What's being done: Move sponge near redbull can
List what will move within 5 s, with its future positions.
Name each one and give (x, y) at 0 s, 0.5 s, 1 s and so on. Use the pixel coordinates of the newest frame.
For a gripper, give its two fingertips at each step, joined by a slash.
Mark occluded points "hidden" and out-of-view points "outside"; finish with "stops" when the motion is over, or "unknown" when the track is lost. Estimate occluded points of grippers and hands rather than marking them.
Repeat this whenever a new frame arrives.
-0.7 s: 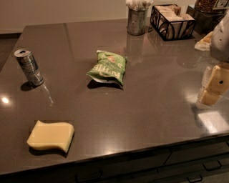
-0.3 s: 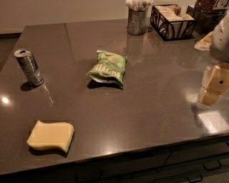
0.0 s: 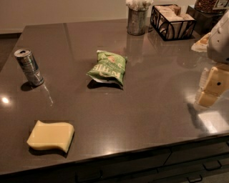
yellow sponge: (51, 136) (51, 136) (51, 136) (51, 136) (51, 136) (51, 136) (51, 136) (51, 136) (50, 133) (50, 126) (55, 112)
robot gripper: (198, 108)/(192, 48) (174, 126)/(166, 62) (143, 143)/(140, 76) (109, 159)/(113, 90) (75, 175)/(86, 104) (74, 174)/(85, 103) (68, 172)/(81, 103) (62, 168)/(75, 108) (59, 154)/(69, 117) (59, 139)/(66, 117) (63, 125)/(70, 103)

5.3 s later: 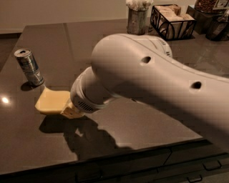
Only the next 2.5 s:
yellow sponge: (58, 103) (53, 99) (49, 95) (47, 89) stops
robot gripper: (65, 115)/(73, 94) (58, 111)/(65, 91) (53, 105)/(60, 87) (49, 99)/(56, 82) stops

